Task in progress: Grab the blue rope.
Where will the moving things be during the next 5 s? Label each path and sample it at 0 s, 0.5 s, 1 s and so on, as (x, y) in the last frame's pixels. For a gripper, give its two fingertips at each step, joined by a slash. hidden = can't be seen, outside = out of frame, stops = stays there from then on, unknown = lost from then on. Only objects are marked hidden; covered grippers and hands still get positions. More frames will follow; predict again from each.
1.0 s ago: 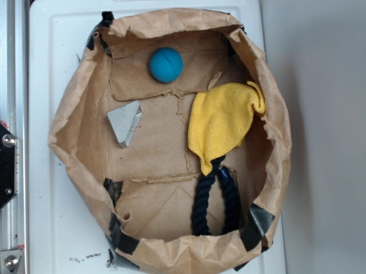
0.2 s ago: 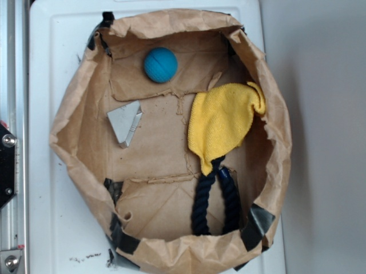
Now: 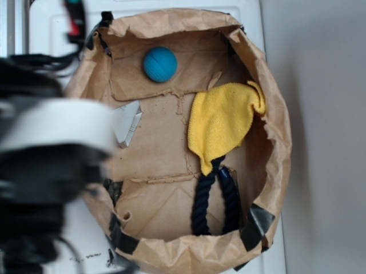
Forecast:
black robot gripper: (54, 146)/(54, 200) (137, 141)/(137, 195) (180, 146)/(180, 197) (185, 146)/(185, 197) (194, 154)/(192, 203) (203, 164)/(198, 209) (213, 172)/(206, 215) (218, 190)/(203, 227) (220, 200)/(198, 229) (215, 206)/(203, 222) (199, 201)/(192, 210)

